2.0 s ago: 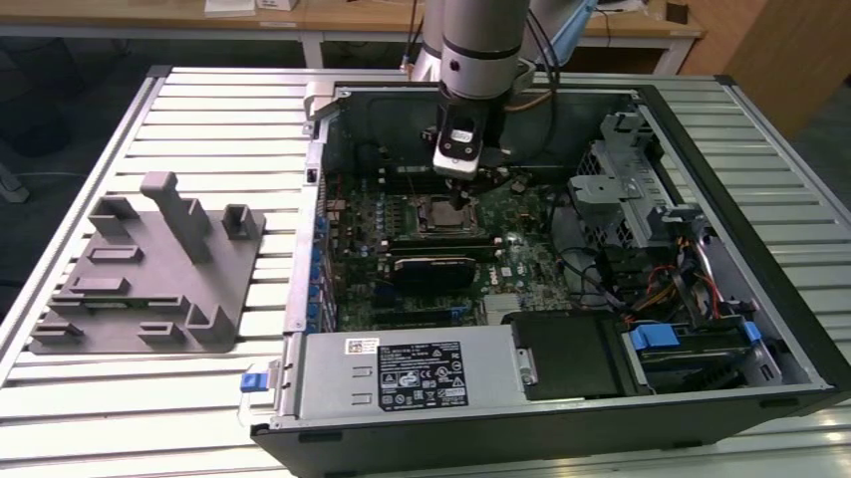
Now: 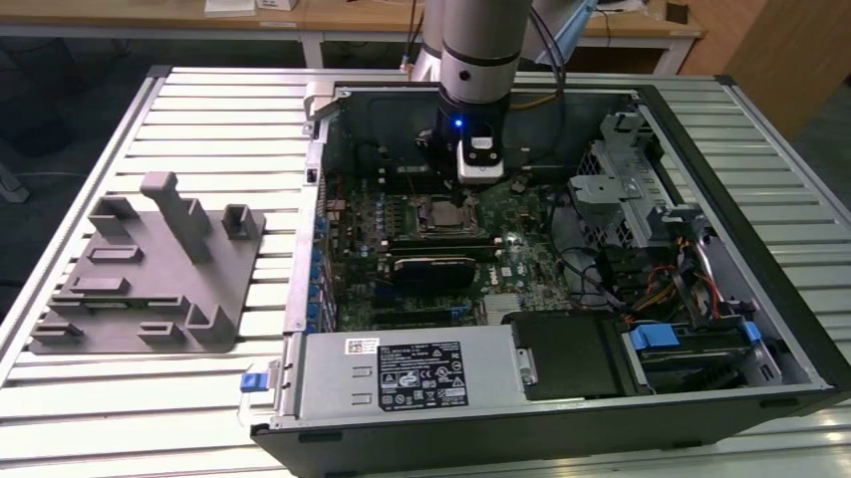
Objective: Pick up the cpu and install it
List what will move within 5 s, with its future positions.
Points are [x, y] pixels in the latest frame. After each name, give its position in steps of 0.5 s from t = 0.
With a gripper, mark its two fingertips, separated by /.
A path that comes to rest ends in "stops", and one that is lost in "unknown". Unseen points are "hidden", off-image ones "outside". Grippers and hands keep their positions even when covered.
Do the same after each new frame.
gripper: [457, 201]/[457, 201] [457, 201]/[456, 201] [456, 201]/[456, 200] [455, 201]/[455, 201] [455, 201]/[454, 201] [454, 202]/[454, 202] [453, 202]/[452, 202] [448, 203]/[448, 203] [446, 203]/[445, 203] [443, 205]/[443, 205] [437, 206]/[437, 206]

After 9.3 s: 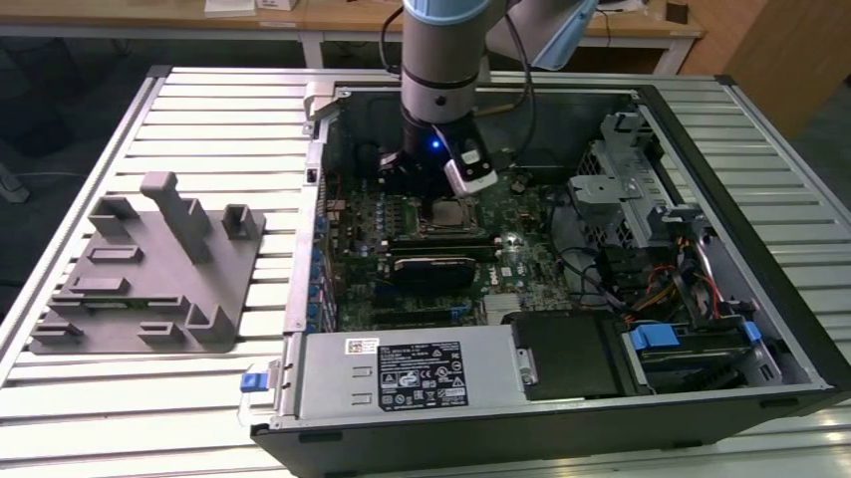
gripper: [425, 212]/[425, 212] [424, 212]/[423, 212] [424, 212]/[423, 212] [424, 210]/[423, 210] [424, 208]/[423, 208] [424, 203]/[424, 203] [424, 202]/[424, 202] [426, 202]/[426, 202] [436, 202]/[435, 202] [445, 202]/[444, 202] [446, 200]/[446, 200]

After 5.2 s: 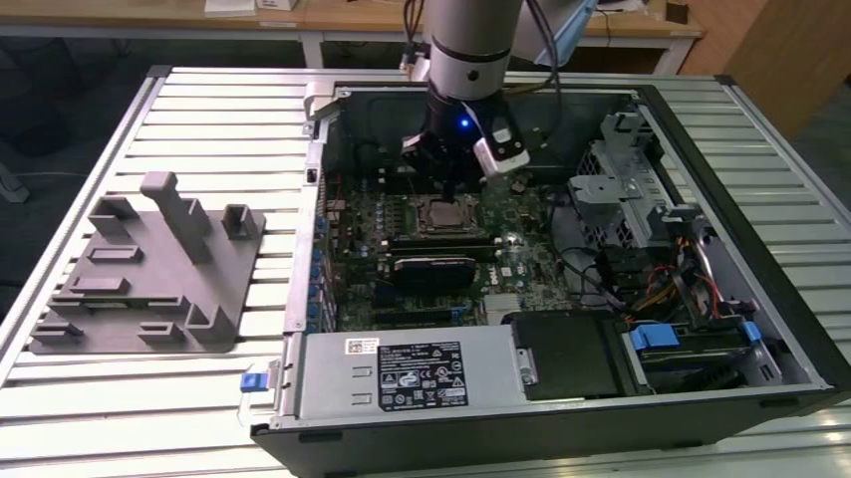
gripper: [446, 198]/[446, 198] [447, 194]/[446, 194] [447, 193]/[447, 193] [447, 193]/[447, 193] [446, 193]/[446, 193] [440, 193]/[439, 193] [430, 193]/[429, 193] [418, 193]/[417, 193] [405, 193]/[404, 193] [395, 194]/[395, 194] [393, 190]/[393, 190]

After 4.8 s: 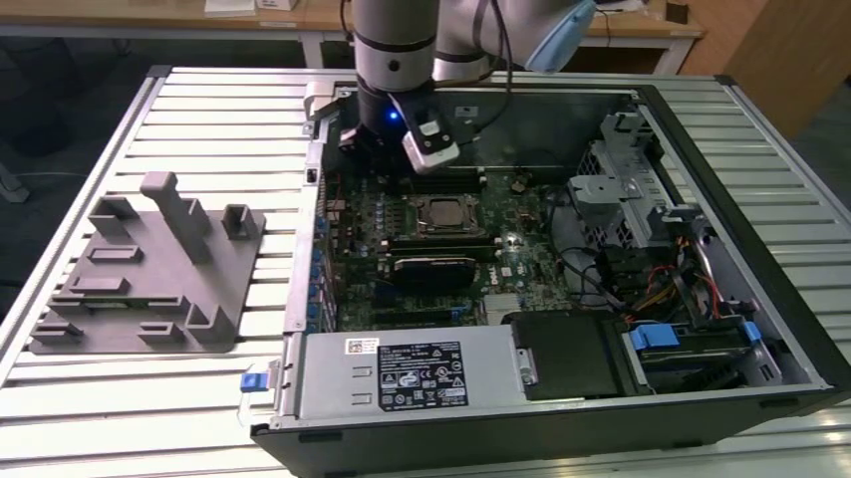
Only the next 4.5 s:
thin metal CPU socket lever: [408, 183] [408, 183] [408, 183] [408, 183] [411, 182] [413, 182] [415, 181] [420, 182] [427, 183] [433, 185]
gripper: [394, 193]/[393, 193] [392, 185]/[392, 185] [391, 177]/[391, 177] [391, 174]/[390, 173] [390, 172]/[390, 172] [393, 172]/[393, 172] [403, 172]/[403, 172] [415, 172]/[415, 172] [422, 172]/[421, 172] [422, 172]/[422, 172]

